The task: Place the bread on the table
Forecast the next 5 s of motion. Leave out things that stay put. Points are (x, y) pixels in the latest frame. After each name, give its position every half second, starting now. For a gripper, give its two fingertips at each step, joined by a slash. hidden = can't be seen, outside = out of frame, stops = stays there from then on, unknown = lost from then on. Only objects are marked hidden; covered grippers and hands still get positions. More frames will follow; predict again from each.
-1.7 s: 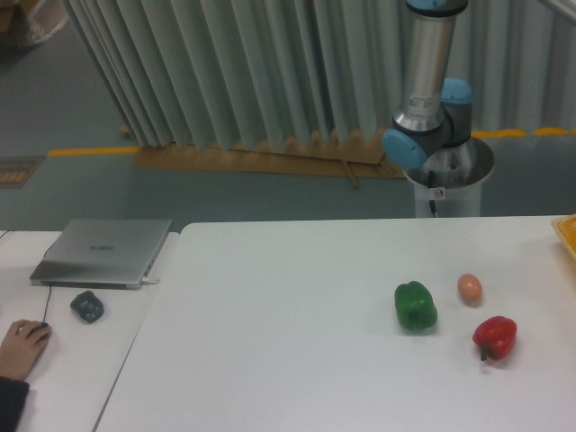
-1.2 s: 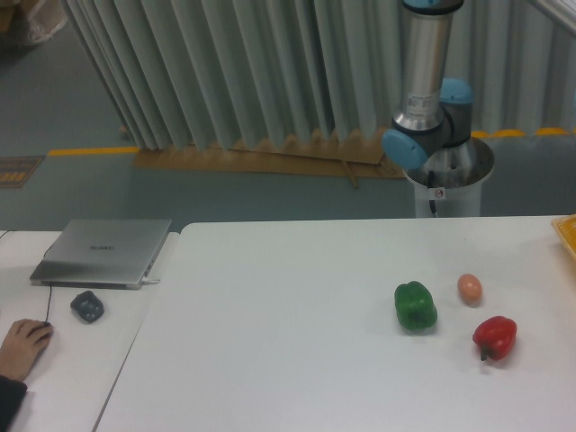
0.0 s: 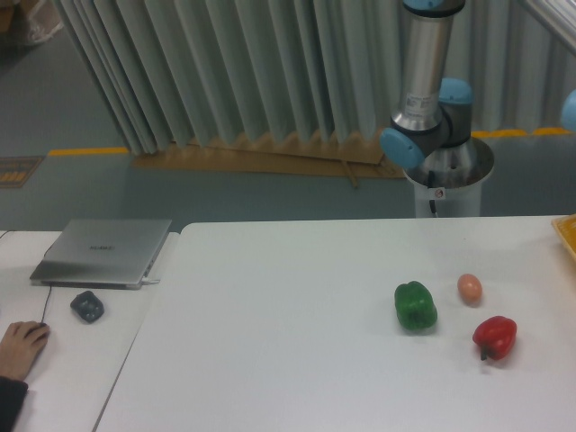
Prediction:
golden bread loaf: hidden hidden hidden hidden hidden (535, 269) (540, 273) (538, 299) (537, 318) stops
gripper: outside outside outside outside (542, 263)/(530, 261) (544, 262)/(532, 258) (555, 273)/(509, 256) (546, 271)/(502, 252) (554, 275)/(508, 258) outside/(560, 234) outside

